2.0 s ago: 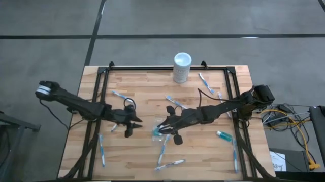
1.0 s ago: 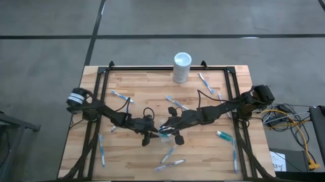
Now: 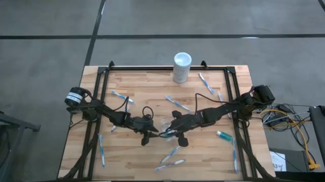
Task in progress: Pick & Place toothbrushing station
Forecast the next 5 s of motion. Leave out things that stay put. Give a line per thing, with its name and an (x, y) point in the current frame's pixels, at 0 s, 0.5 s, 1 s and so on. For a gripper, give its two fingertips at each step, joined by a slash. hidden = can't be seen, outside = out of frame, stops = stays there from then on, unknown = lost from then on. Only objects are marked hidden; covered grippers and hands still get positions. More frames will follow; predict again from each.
teal mouthwash bottle: (224, 135) (224, 135) (224, 135) (224, 135) (224, 135) (224, 135) (224, 135) (223, 137) (222, 140) (220, 141) (214, 138)
robot's left gripper: (158, 132)/(158, 136) (158, 132)/(158, 136) (158, 132)/(158, 136) (156, 128)/(155, 132) (149, 121)/(149, 126) stops
robot's right gripper: (167, 135)/(166, 131) (167, 135)/(167, 131) (166, 135)/(164, 130) (173, 130)/(171, 125) (198, 126)/(198, 122) (213, 133)/(215, 130) (218, 138)/(219, 134) (217, 139)/(218, 136) (215, 141)/(216, 138) (213, 142)/(214, 140) (205, 139)/(205, 137)

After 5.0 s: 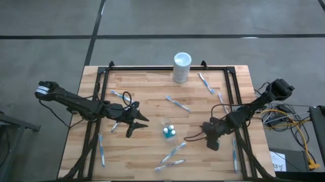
teal mouthwash bottle: (214, 138) (196, 130) (180, 126) (177, 123) (166, 127) (164, 127) (163, 126) (163, 126) (163, 125) (163, 125) (164, 129)
clear plastic tray: (169, 132) (169, 132) (169, 132) (169, 132) (169, 133) (169, 133) (169, 133) (169, 133) (169, 133) (170, 135) (172, 139)
teal mouthwash bottle: (172, 133) (172, 133) (172, 133) (172, 133) (172, 133) (172, 133) (172, 133) (172, 133) (172, 134) (172, 138) (173, 141)
robot's right gripper: (205, 139)/(205, 137) (191, 130)/(191, 127) (178, 125)/(178, 122) (174, 123)/(174, 120) (164, 125)/(164, 122) (161, 126)/(161, 123) (159, 123)/(160, 121) (160, 125)/(160, 123) (159, 122)/(160, 120) (160, 124)/(160, 122) (160, 127)/(160, 125)

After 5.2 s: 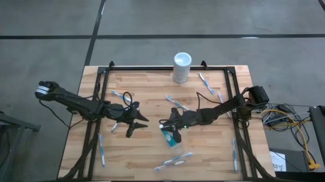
teal mouthwash bottle: (164, 130) (164, 132) (165, 132) (165, 132) (165, 132) (165, 132) (165, 133) (165, 134) (165, 136) (166, 138) (167, 142)
robot's left gripper: (149, 121)/(148, 126) (149, 121)/(148, 126) (149, 120)/(148, 125) (149, 122)/(149, 126) (158, 126)/(159, 131) (161, 126)/(162, 130) (162, 129)/(162, 133) (162, 128)/(162, 132) stops
robot's right gripper: (161, 130)/(161, 127) (162, 131)/(162, 129) (162, 131)/(162, 128) (162, 130)/(162, 127) (162, 130)/(162, 127) (162, 130)/(162, 127) (162, 130)/(162, 128) (162, 132)/(162, 129) (163, 135)/(163, 132) (164, 139)/(164, 137) (165, 140)/(165, 138)

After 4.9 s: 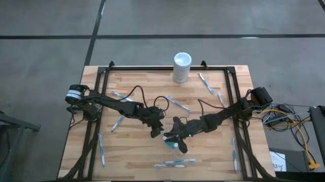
teal mouthwash bottle: (168, 141) (165, 144) (161, 147) (157, 152) (152, 156) stops
robot's left gripper: (162, 125)/(163, 129) (164, 125)/(165, 129) (164, 125)/(165, 129) (155, 122)/(156, 126) (149, 121)/(151, 123) (152, 120)/(154, 122) (149, 123)/(153, 124) (148, 135)/(152, 135) (155, 139)/(159, 139) (154, 146)/(158, 145) (149, 149)/(151, 149)
robot's right gripper: (165, 140)/(165, 138) (165, 141)/(164, 137) (166, 140)/(165, 137) (166, 134)/(166, 131) (178, 113)/(179, 110) (186, 107)/(187, 103) (183, 109)/(184, 106) (186, 107)/(187, 104) (188, 106)/(189, 103) (193, 106)/(193, 103) (196, 104)/(196, 101)

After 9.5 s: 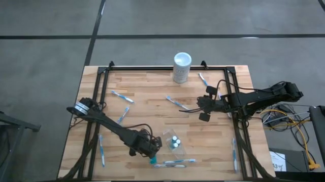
teal mouthwash bottle: (153, 156) (153, 156) (153, 157) (156, 146) (159, 136) (165, 134) (169, 138) (171, 139) stops
robot's left gripper: (149, 149)/(154, 147) (150, 150)/(154, 148) (151, 149)/(154, 149) (154, 140)/(157, 140) (159, 128)/(162, 129) (166, 129)/(168, 132) (172, 132)/(174, 136) (174, 135)/(175, 138) (172, 134)/(175, 139) (171, 129)/(174, 133) (157, 116)/(162, 123)

